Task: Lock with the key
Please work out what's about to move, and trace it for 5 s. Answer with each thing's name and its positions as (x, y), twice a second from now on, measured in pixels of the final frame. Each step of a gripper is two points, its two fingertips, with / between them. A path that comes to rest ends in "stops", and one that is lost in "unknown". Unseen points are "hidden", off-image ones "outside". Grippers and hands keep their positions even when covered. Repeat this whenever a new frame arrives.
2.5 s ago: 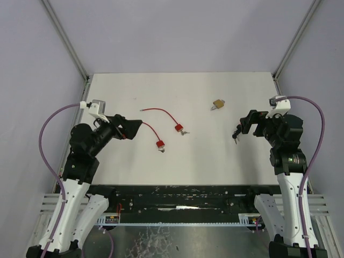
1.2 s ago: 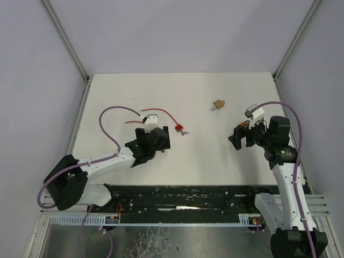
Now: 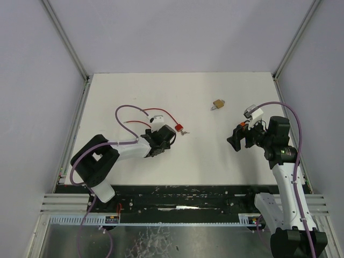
red cable padlock with keys: (152, 134) (154, 134) (156, 133) (169, 135) (182, 138) (192, 144) (197, 146) (198, 147) (205, 137) (213, 125) (214, 123)
robot's left gripper: (154, 144)/(165, 143) (157, 144)/(164, 143) (161, 141)/(168, 140) (172, 143)/(178, 143) (182, 147)/(187, 146) (191, 153)/(196, 152) (196, 153)/(200, 153) (197, 151)/(201, 151) (182, 137)/(191, 136) (184, 137)/(193, 138) (200, 125)/(213, 124)
robot's right gripper: (228, 139)/(243, 129) (228, 139)/(242, 129) (226, 140)/(239, 130) (219, 155)/(224, 136) (208, 153)/(208, 133) (203, 151)/(203, 134) (200, 149)/(200, 139) (201, 146)/(201, 146) (207, 138)/(207, 138) (216, 126)/(216, 126) (216, 125)/(216, 125)

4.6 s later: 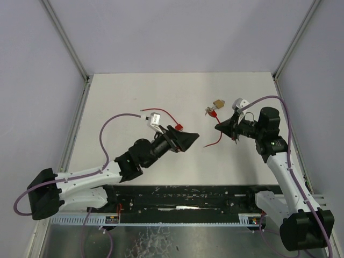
robot's left gripper: (190, 134)/(199, 135) (201, 122)/(215, 120) (205, 117)/(219, 114) (206, 114)/(217, 111) (209, 113)/(215, 112) (207, 115)/(212, 115) (214, 116)/(218, 117) (208, 115)/(220, 118) (190, 117)/(203, 118) (204, 118)/(217, 118) (211, 115)/(218, 113)
robot's right gripper: (216, 125)/(216, 125) (216, 125)/(216, 125) (216, 125)/(216, 125) (215, 127)/(215, 127) (213, 129)/(213, 129) (210, 135)/(212, 127) (210, 132)/(210, 130) (212, 130)/(212, 130) (215, 127)/(215, 127) stops

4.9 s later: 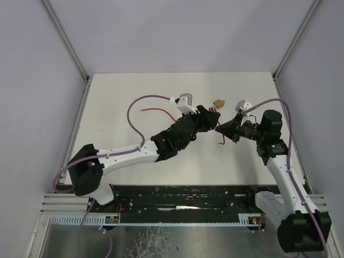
red cable padlock with keys: (218, 120) (218, 120) (219, 119) (220, 120) (220, 121) (218, 121) (215, 120) (200, 120) (198, 128) (196, 128) (201, 129)
robot's left gripper: (210, 115)/(219, 114) (208, 118)/(217, 117) (211, 118)/(220, 116) (217, 115)/(224, 113) (214, 115)/(223, 113) (215, 113)/(219, 112) (214, 111)/(217, 111) (203, 110)/(204, 112) (200, 120)/(201, 124) (195, 124)/(196, 128) (201, 125)/(202, 130)
robot's right gripper: (216, 127)/(216, 127) (218, 126)/(218, 126) (218, 126)/(218, 126) (218, 125)/(218, 125) (218, 126)/(218, 126) (217, 126)/(217, 126) (214, 133)/(217, 126) (214, 155)/(217, 133) (214, 151)/(219, 131) (214, 150)/(221, 130) (220, 121)/(226, 120)

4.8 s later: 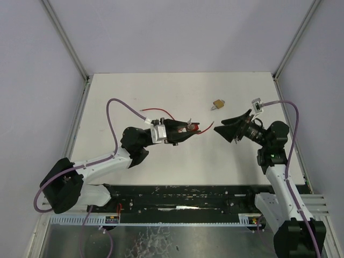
red cable padlock with keys: (198, 127) (208, 131) (214, 130) (219, 129) (221, 129) (217, 129) (212, 131) stops
robot's left gripper: (200, 125)/(201, 129) (209, 131)/(210, 136) (216, 130)/(217, 135) (220, 129)/(222, 133) (220, 131)/(222, 136) (215, 128)/(216, 131) (208, 122)/(209, 124) (212, 124)/(212, 126) (212, 119)/(214, 120) (215, 118)/(216, 119) (217, 120)/(218, 121)
robot's right gripper: (215, 127)/(222, 121) (223, 120)/(227, 125) (224, 118)/(226, 123) (227, 117)/(228, 121) (229, 117)/(229, 118) (230, 121)/(230, 121) (224, 128)/(224, 128) (217, 135)/(217, 135) stops

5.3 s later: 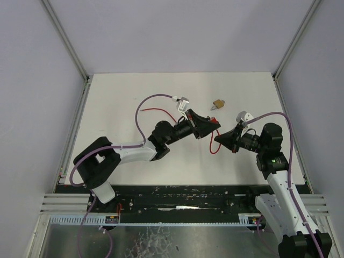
red cable padlock with keys: (214, 134) (215, 136) (213, 137) (214, 137) (214, 138) (215, 138) (215, 140) (214, 145) (213, 149) (212, 153) (212, 157)
robot's left gripper: (219, 122)/(220, 123) (220, 124)/(221, 126) (217, 125)/(218, 127) (218, 126)/(219, 127) (219, 127)/(220, 128) (220, 128)/(222, 130) (220, 130)/(222, 133) (219, 137)/(220, 139) (219, 143)/(220, 146) (218, 147)/(219, 151) (217, 151)/(218, 155)
robot's right gripper: (215, 138)/(215, 138) (214, 139)/(214, 139) (214, 139)/(214, 139) (214, 139)/(214, 139) (214, 139)/(214, 139) (214, 140)/(214, 140) (214, 142)/(214, 142) (214, 144)/(214, 144) (212, 149)/(212, 149) (212, 153)/(212, 153) (212, 156)/(212, 156)

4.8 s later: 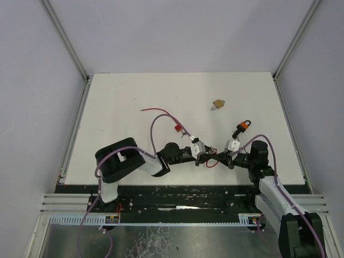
robot's left gripper: (217, 151)/(218, 154) (217, 153)/(218, 156) (218, 153)/(219, 156) (217, 153)/(218, 157) (217, 152)/(218, 155) (218, 155)/(218, 158) (218, 156)/(218, 159) (218, 157)/(218, 160) (217, 157)/(218, 161) (206, 156)/(208, 165) (206, 157)/(209, 167)
robot's right gripper: (212, 156)/(212, 156) (213, 158)/(213, 158) (213, 158)/(214, 157) (214, 160)/(214, 155) (218, 162)/(219, 149) (221, 157)/(221, 147) (220, 163)/(219, 153) (218, 161)/(216, 154) (216, 158)/(216, 158) stops

